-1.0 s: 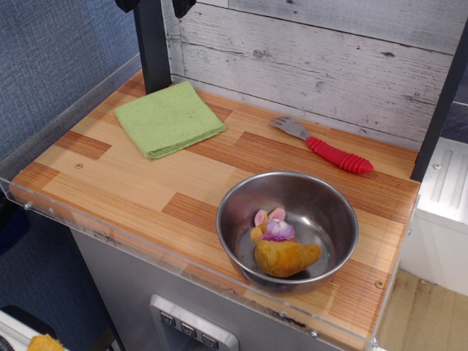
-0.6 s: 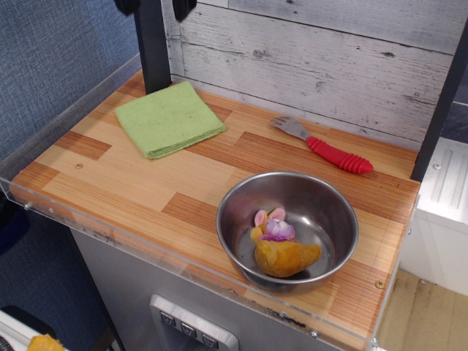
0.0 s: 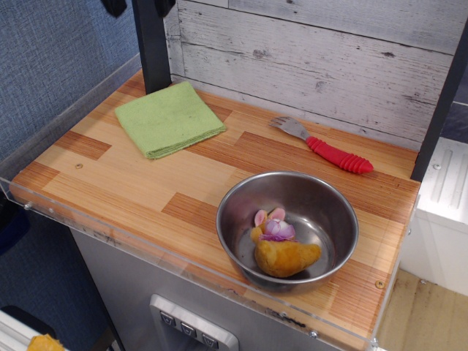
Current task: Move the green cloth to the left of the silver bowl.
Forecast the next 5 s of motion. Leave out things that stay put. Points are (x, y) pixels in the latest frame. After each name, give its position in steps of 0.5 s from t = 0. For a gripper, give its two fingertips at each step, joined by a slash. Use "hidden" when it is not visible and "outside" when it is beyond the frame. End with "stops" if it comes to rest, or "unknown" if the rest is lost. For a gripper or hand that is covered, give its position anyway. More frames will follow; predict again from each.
green cloth: (169, 119) (169, 119) (169, 119) (170, 119) (158, 139) (157, 171) (156, 195) (156, 200) (159, 197) stops
black robot gripper: (116, 17)/(162, 18) (127, 70)/(170, 74) (148, 115)/(189, 121) (151, 118)/(191, 125) (140, 137)/(180, 146) (138, 168)/(180, 181) (136, 195)/(179, 212) (137, 202)/(180, 218) (139, 185)/(186, 197) (132, 139)/(183, 150) (115, 90)/(167, 98)

